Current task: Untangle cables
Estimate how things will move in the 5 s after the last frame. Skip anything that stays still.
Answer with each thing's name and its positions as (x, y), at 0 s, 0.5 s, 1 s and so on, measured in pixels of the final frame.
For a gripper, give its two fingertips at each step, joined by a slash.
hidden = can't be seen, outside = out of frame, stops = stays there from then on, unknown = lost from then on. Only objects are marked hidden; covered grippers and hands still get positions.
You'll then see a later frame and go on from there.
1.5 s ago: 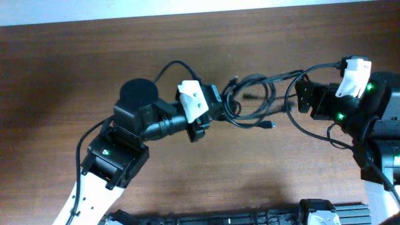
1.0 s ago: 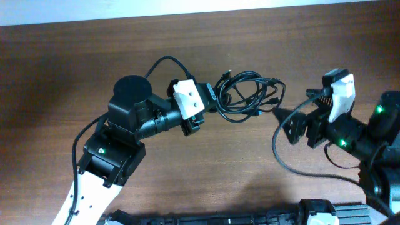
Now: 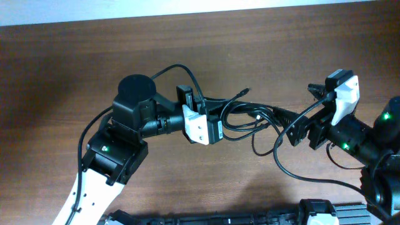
tangled black cables: (250, 119) (250, 122) (250, 124) (250, 124) (250, 114) (251, 117) (252, 128) (256, 129) (258, 131) (258, 129) (261, 127)
robot's left gripper: (232, 103)/(232, 107) (230, 94)/(231, 97) (235, 99)/(235, 102) (235, 93)/(236, 96) (235, 83)/(235, 87) (235, 87)/(235, 91) (243, 113)/(243, 116) (246, 105)/(247, 109) (244, 103)/(244, 107) (248, 114)/(247, 118) (245, 104)/(245, 107)
robot's right gripper: (276, 109)/(306, 89) (274, 118)/(303, 99) (266, 130)/(288, 103) (265, 131)/(287, 104) (265, 133)/(285, 105) (263, 135)/(282, 103) (263, 134)/(281, 100) (263, 136)/(280, 105) (263, 134)/(280, 102) (271, 120)/(273, 115) (273, 116)/(273, 115)

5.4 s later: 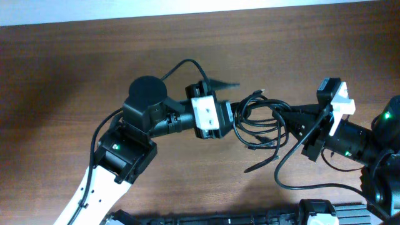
tangled black cables: (261, 123) (269, 108) (271, 104) (272, 103) (269, 100) (265, 95) (261, 91) (263, 92) (274, 99) (263, 117) (256, 125)
robot's left gripper: (239, 86)/(246, 118) (217, 80)/(231, 102) (243, 101)/(252, 117) (249, 98)/(260, 107) (252, 91)/(260, 97) (255, 94)/(255, 94) (234, 74)/(234, 74) (227, 88)/(227, 88) (204, 93)/(218, 93) (224, 93)/(232, 109) (234, 109)/(233, 129)
robot's right gripper: (276, 110)/(276, 109) (287, 96)/(287, 96) (288, 94)/(288, 94) (288, 94)/(288, 94) (284, 97)/(284, 97) (288, 94)/(288, 94) (290, 101)/(290, 101) (292, 93)/(292, 93) (299, 87)/(299, 87) (278, 102)/(278, 102) (275, 106)/(275, 106)

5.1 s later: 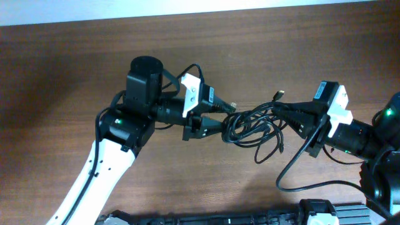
tangled black cables: (256, 126) (252, 123) (245, 117) (248, 126) (251, 136) (253, 139) (262, 139) (274, 132) (278, 124) (279, 127) (277, 131)
robot's left gripper: (235, 112)/(234, 128) (238, 108)/(238, 108) (200, 75)/(200, 75) (201, 80)/(211, 83) (216, 82)/(219, 99) (244, 108)/(244, 126) (255, 124)/(257, 136) (250, 123)/(253, 127) (257, 110)/(257, 111) (261, 108)/(261, 109) (262, 112)/(262, 113)
robot's right gripper: (274, 107)/(274, 106) (273, 109)/(273, 109) (272, 110)/(273, 110) (273, 110)/(273, 109) (270, 120)/(270, 120) (268, 125)/(268, 125) (269, 123)/(269, 123) (269, 120)/(269, 120) (269, 123)/(269, 123) (268, 126)/(269, 126) (268, 128)/(268, 127)

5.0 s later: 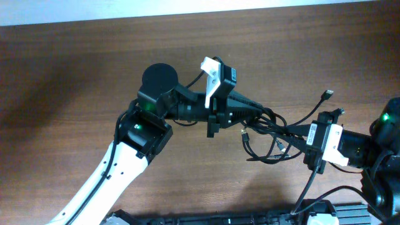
tangled black cables: (277, 131) (277, 120) (260, 150) (263, 148) (268, 155) (271, 155) (272, 152) stops
robot's left gripper: (262, 112)/(262, 113) (261, 98)/(261, 99) (260, 94)/(265, 121) (257, 122)/(257, 141) (258, 129)/(258, 144) (268, 138)/(269, 152) (264, 137)/(266, 149) (273, 130)/(274, 145) (272, 131)/(273, 146) (277, 131)/(277, 147) (273, 137)/(273, 150)
robot's right gripper: (268, 128)/(268, 127) (268, 126)/(269, 125) (268, 126)/(269, 125) (269, 125)/(269, 125) (269, 125)/(269, 124) (268, 120)/(268, 120) (269, 115)/(269, 115) stops

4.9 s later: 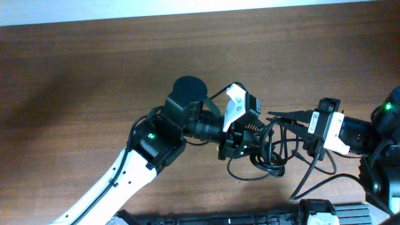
tangled black cables: (276, 153) (273, 149) (268, 139) (266, 128) (263, 117) (258, 117) (253, 117) (249, 115) (242, 114) (237, 114) (228, 99)
robot's left gripper: (273, 137)/(274, 150) (273, 137)/(273, 150) (270, 123)/(273, 133) (271, 118)/(274, 125) (233, 90)/(247, 106) (233, 73)/(246, 93) (237, 86)/(247, 95) (235, 105)/(243, 108) (237, 107)/(241, 109) (239, 106)/(239, 106) (211, 82)/(211, 82)
robot's right gripper: (269, 115)/(269, 114) (266, 109)/(266, 109) (263, 104)/(263, 104) (264, 101)/(264, 101) (267, 81)/(267, 81) (270, 74)/(270, 74) (258, 84)/(259, 84) (245, 80)/(245, 80) (235, 82)/(235, 81) (231, 81)/(231, 81) (241, 65)/(241, 64)

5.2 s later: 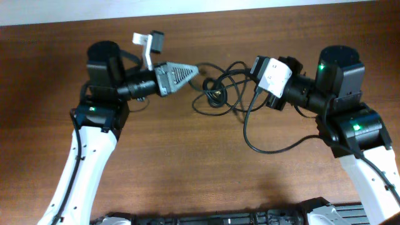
tangled black cables: (223, 89) (224, 85) (233, 92) (241, 94) (240, 102) (235, 107) (233, 106) (231, 105) (212, 94) (239, 121) (233, 97)
robot's left gripper: (196, 68)/(196, 68) (183, 47)/(183, 47) (180, 91)/(180, 91) (166, 109)/(176, 103) (178, 69)/(196, 87) (206, 84)/(217, 107) (217, 105)/(219, 108) (207, 96)/(207, 96) (149, 90)/(150, 87) (144, 105)/(152, 80) (184, 87)/(195, 100)
robot's right gripper: (247, 72)/(247, 72) (253, 89)/(253, 89) (255, 88)/(255, 88) (266, 75)/(266, 75) (256, 84)/(256, 84) (252, 87)/(252, 87) (248, 86)/(248, 86) (250, 89)/(250, 89) (250, 92)/(250, 92) (253, 89)/(253, 89) (252, 71)/(252, 71)

